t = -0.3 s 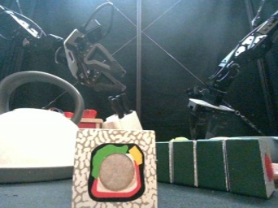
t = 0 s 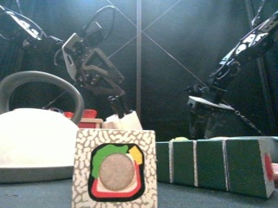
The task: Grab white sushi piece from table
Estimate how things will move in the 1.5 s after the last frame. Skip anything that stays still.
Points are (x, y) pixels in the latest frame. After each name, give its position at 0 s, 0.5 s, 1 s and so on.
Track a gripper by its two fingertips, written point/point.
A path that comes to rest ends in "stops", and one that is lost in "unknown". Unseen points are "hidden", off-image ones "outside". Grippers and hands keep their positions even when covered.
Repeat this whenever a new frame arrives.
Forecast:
robot's left gripper: (121, 89)/(119, 76) (114, 102)/(109, 87) (120, 110)/(122, 88) (125, 133)/(133, 111)
robot's right gripper: (189, 129)/(204, 132) (193, 121)/(208, 126) (202, 125)/(215, 131) (203, 126)/(216, 132)

